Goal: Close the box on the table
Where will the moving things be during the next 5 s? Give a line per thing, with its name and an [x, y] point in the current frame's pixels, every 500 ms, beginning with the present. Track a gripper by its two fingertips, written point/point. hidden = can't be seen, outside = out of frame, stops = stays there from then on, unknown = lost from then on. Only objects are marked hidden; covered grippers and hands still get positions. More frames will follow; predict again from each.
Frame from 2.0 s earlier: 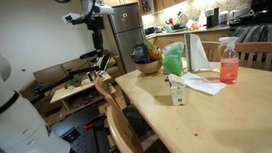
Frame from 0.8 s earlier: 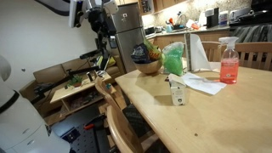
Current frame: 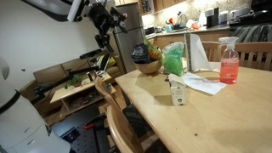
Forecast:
gripper: [126, 34]/[113, 51] [128, 35]/[114, 52] [147, 32]/[132, 50] [162, 33]/[147, 52] [165, 35]/[150, 53] [172, 41]/[156, 57] [186, 54]/[169, 67] [191, 61]/[173, 73] [183, 70]/[166, 78] [181, 77]/[164, 83] [183, 70]/[166, 78]

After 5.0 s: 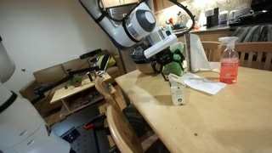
gripper: [183, 70]/[166, 78] [182, 70]/[166, 78] [185, 71]/[169, 79] [185, 74]/[171, 81] [183, 72]/[167, 80] [179, 66]/[165, 75] [182, 66]/[175, 70] [180, 74]/[177, 76] [184, 71]/[172, 78] [183, 67]/[167, 76] [183, 67]/[167, 76]

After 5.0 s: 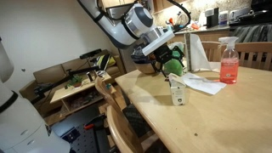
gripper: [183, 67]/[167, 76] [183, 69]/[168, 78] [183, 70]/[169, 78] [183, 71]/[169, 79] [182, 74]/[170, 81] [182, 75]/[169, 81] [177, 79]/[173, 82] [176, 80]/[171, 83] [175, 82]/[172, 83] [176, 83]/[173, 84] [178, 81]/[170, 85]

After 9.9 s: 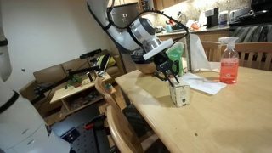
gripper: [179, 83]/[173, 86] [179, 82]/[174, 85] [180, 82]/[174, 85] [179, 80]/[174, 83] [179, 78]/[174, 81] [180, 78]/[175, 81] [181, 77]/[175, 81] [180, 78]/[176, 81] [180, 79]/[176, 82] stops

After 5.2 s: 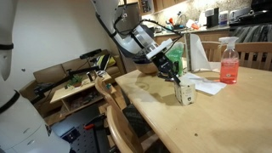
gripper: [180, 83]/[179, 83] [179, 83]/[179, 83] [179, 84]/[179, 84] [181, 83]/[178, 85] [184, 80]/[173, 87] [185, 79]/[170, 88] [184, 75]/[170, 84] [184, 61]/[173, 69] [188, 70]/[184, 72] [186, 78]/[186, 78] [186, 81]/[185, 81]

